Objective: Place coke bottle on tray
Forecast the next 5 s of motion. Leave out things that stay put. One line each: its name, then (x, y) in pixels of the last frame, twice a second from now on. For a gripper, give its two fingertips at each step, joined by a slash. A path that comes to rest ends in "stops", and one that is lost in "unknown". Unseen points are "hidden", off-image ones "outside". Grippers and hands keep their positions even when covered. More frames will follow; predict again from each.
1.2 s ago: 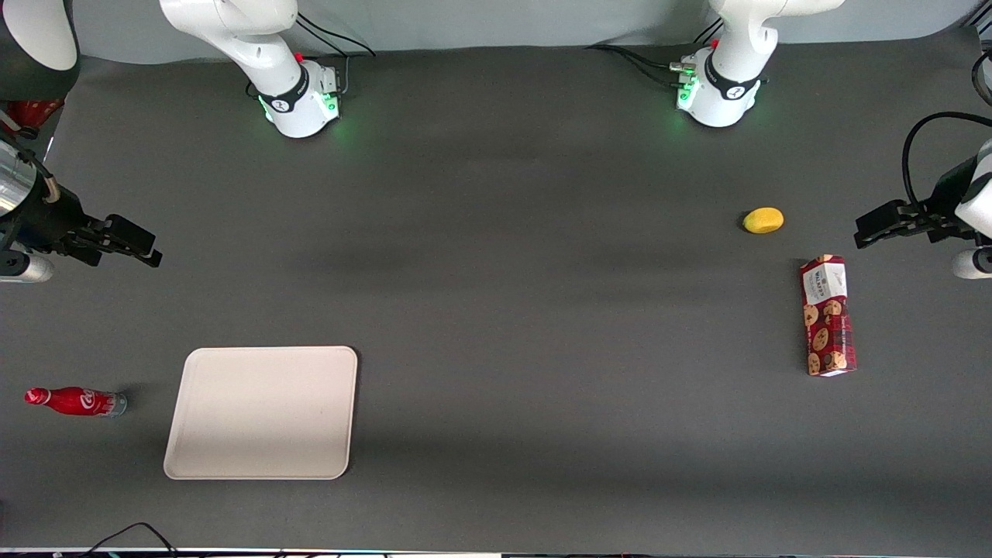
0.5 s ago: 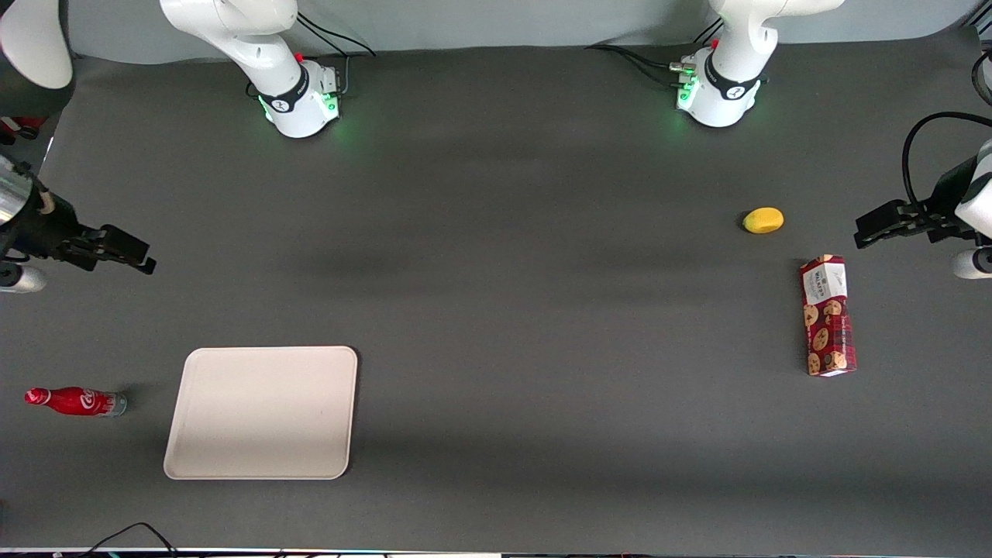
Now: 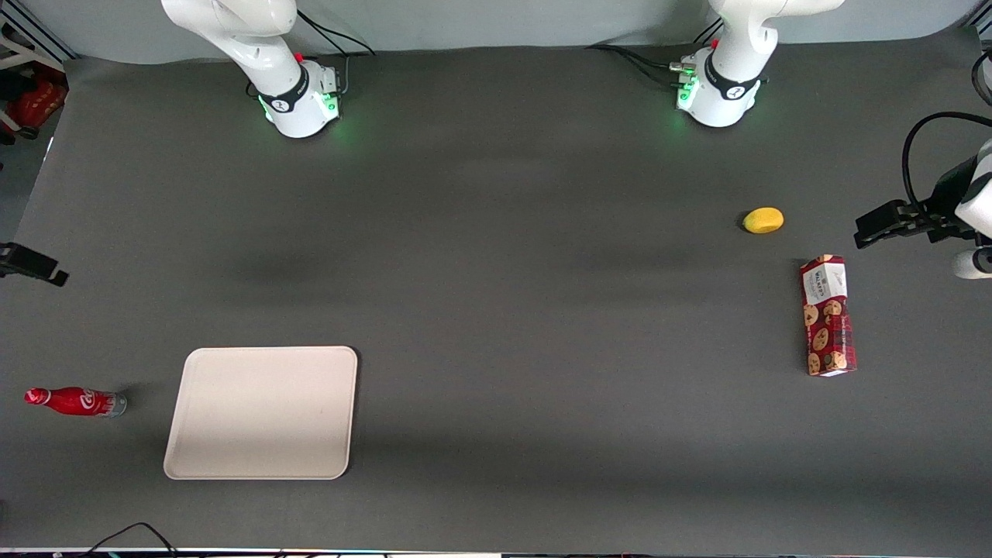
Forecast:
red coke bottle: (77, 401) (77, 401) (77, 401) (77, 401) (77, 401) (77, 401) (75, 403) (58, 403) (46, 393) (112, 387) (171, 399)
gripper: (16, 272)/(68, 280) outside/(8, 319) outside/(30, 374) (1, 391)/(51, 393) (16, 391)/(62, 394) (31, 394)/(69, 397) (47, 396)/(63, 398) (21, 403)/(38, 405) outside (64, 376)/(82, 381) (141, 391)/(157, 394)

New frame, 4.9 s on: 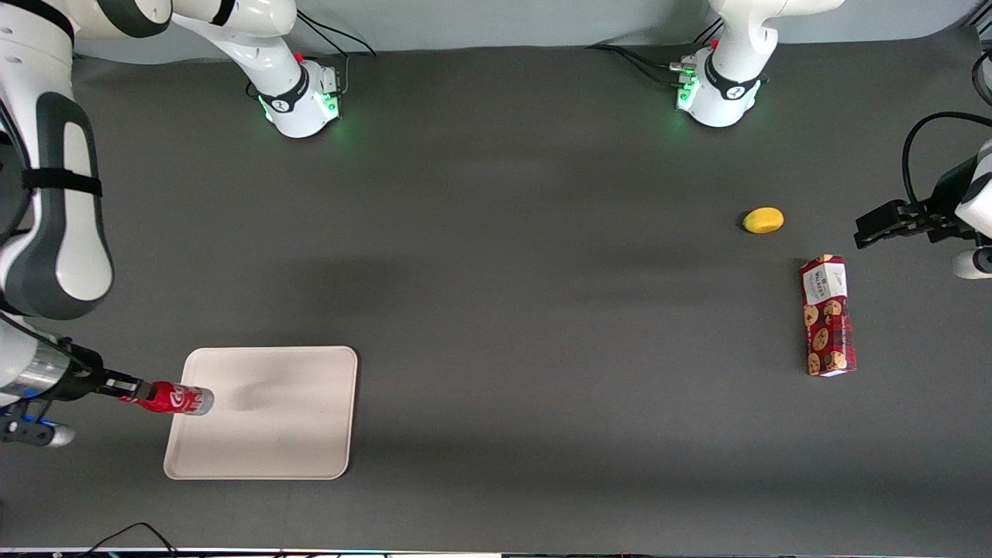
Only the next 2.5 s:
gripper: (136, 391)/(152, 394) (144, 396)/(160, 399) (140, 401)/(157, 403) (95, 401)/(143, 407) (60, 329)/(116, 333) (59, 262)/(118, 263)

